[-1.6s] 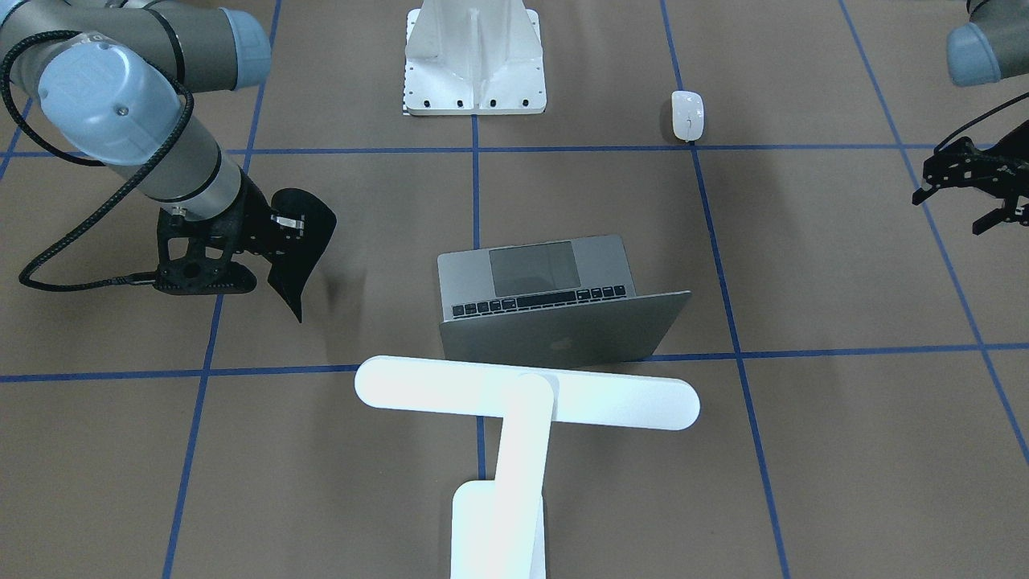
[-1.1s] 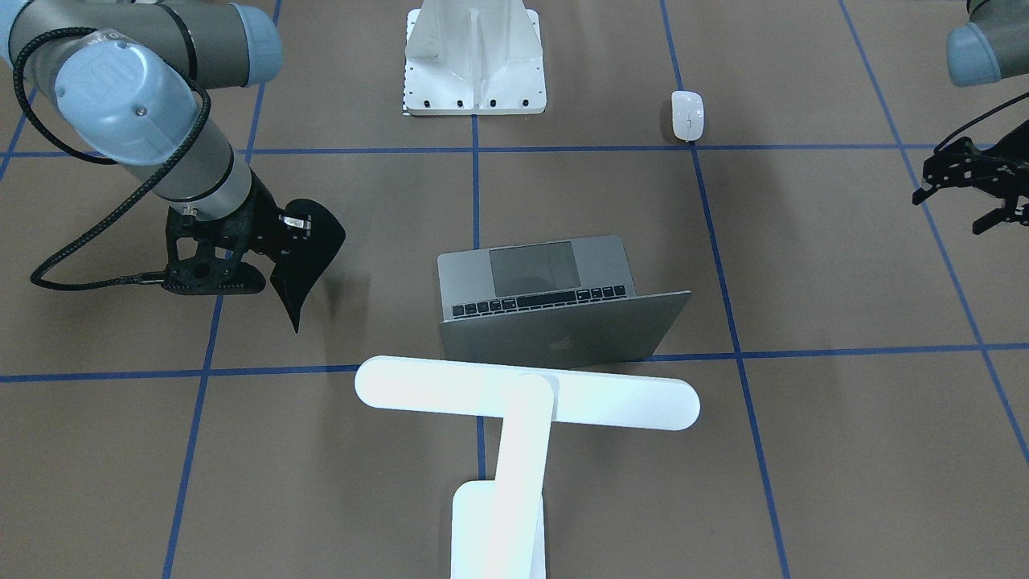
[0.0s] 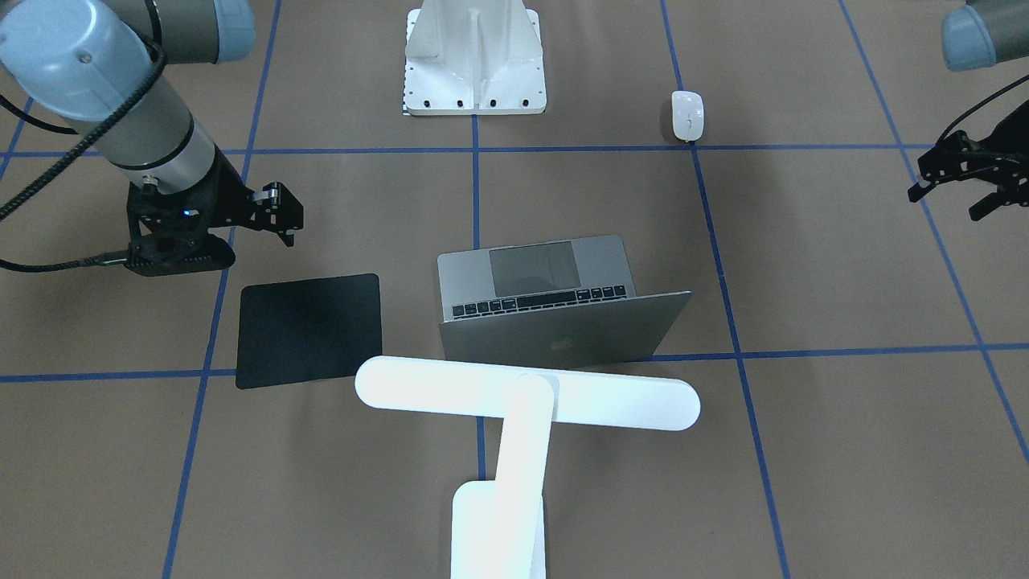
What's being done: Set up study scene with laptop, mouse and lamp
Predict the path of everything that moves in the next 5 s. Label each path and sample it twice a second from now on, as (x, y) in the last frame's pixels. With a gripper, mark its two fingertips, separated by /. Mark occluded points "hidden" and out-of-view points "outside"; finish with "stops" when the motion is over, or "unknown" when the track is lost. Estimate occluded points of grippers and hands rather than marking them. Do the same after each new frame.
robot's left gripper: (970, 217)/(913, 199) (933, 201)/(879, 190) (868, 184)/(815, 178) (830, 155)/(779, 146) (777, 138)/(729, 130) (746, 124)/(699, 116) (727, 113)/(681, 103) (715, 114)/(670, 103) (711, 116)/(668, 106) (710, 115)/(668, 106) (698, 117)/(660, 109)
robot's right gripper: (290, 239)/(219, 246) (246, 230)/(169, 239) (230, 233)/(153, 240) (229, 234)/(151, 241) stops

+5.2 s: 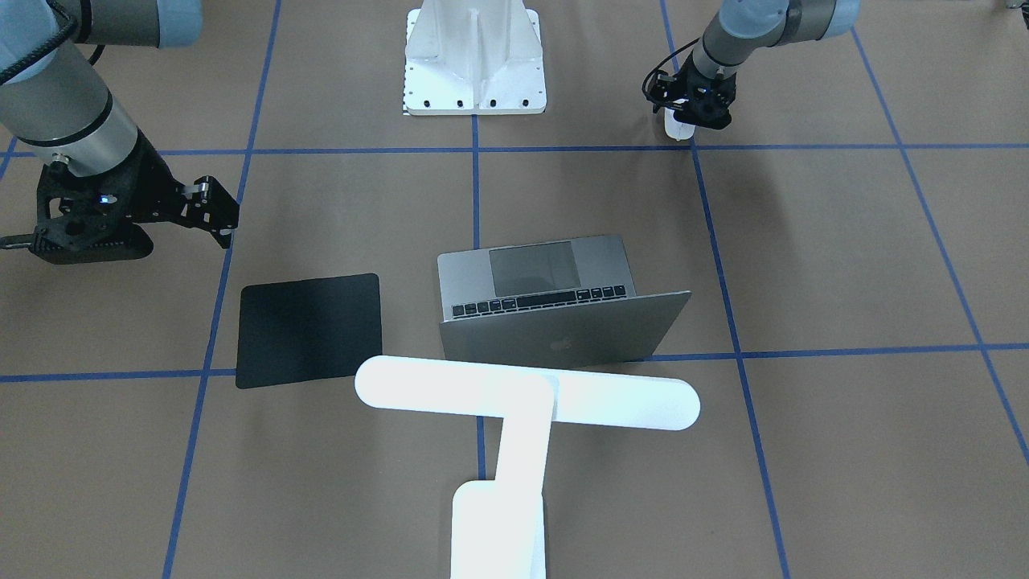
white computer mouse: (679, 117) (675, 116) (674, 116) (672, 115) (669, 113) (663, 113) (636, 132) (609, 151) (578, 170) (540, 190) (502, 205)
robot's left gripper: (694, 117)/(656, 109) (691, 115)/(657, 108) (689, 115)/(658, 109) (685, 115)/(656, 109) (682, 112)/(653, 106) (678, 113)/(649, 105) (647, 131)/(615, 123) (622, 147)/(587, 137) (597, 174)/(561, 164) (559, 193)/(521, 181) (511, 207)/(471, 196)

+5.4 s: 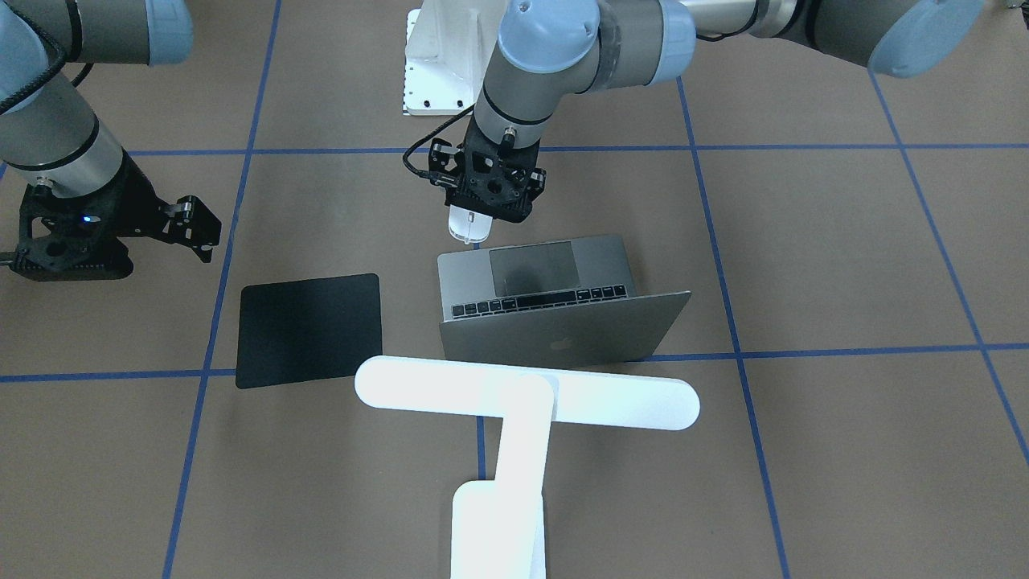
white computer mouse: (471, 216) (430, 226) (388, 237) (360, 244) (342, 249) (338, 259) (341, 272) (343, 285) (344, 291) stops
robot's left gripper: (478, 217)/(437, 205) (439, 231)/(397, 220) (403, 230)/(362, 220) (382, 237)/(341, 227) (369, 244)/(327, 232) (361, 256)/(319, 247) (364, 272)/(322, 264) (367, 280)/(326, 273) (366, 287)/(325, 281) stops
robot's right gripper: (204, 254)/(127, 256) (197, 258)/(120, 259) (187, 260)/(110, 260) stops

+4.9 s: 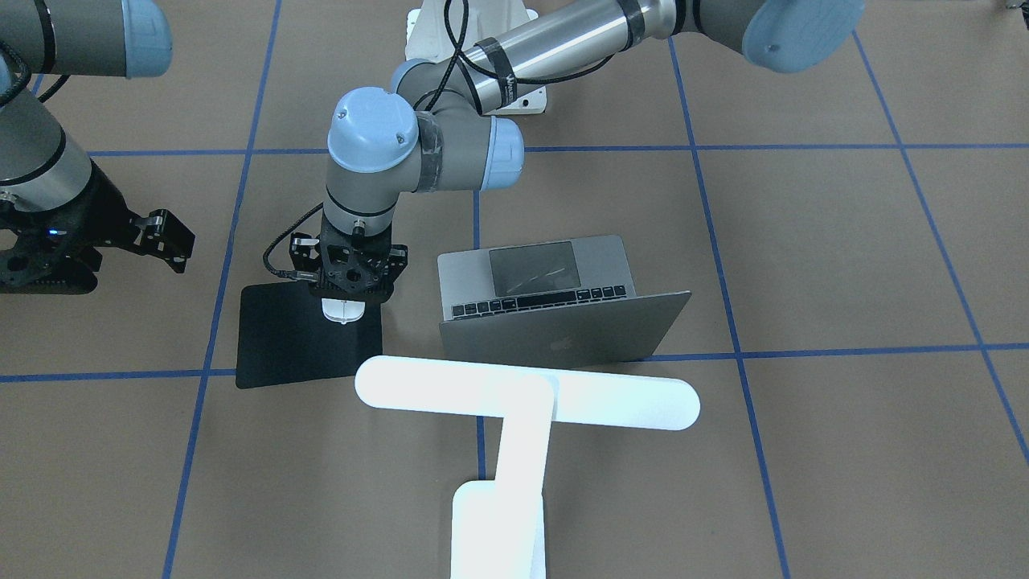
white computer mouse: (344, 296) (341, 297) (338, 297) (316, 314) (289, 333) (281, 340) stops
robot's left gripper: (365, 288)/(324, 284) (363, 288)/(322, 284) (360, 290)/(318, 287) (360, 290)/(312, 286) (359, 289)/(311, 285) (359, 283)/(307, 277) (424, 238)/(362, 225) (549, 210)/(487, 190) (682, 203)/(620, 179) (851, 218)/(788, 195) (1016, 238)/(950, 218)
robot's right gripper: (181, 263)/(104, 261) (180, 263)/(103, 262) (180, 263)/(103, 261) (180, 263)/(103, 262) (180, 263)/(102, 262) (179, 264)/(102, 262) (176, 265)/(98, 263) (161, 271)/(82, 270) (33, 265)/outside outside outside

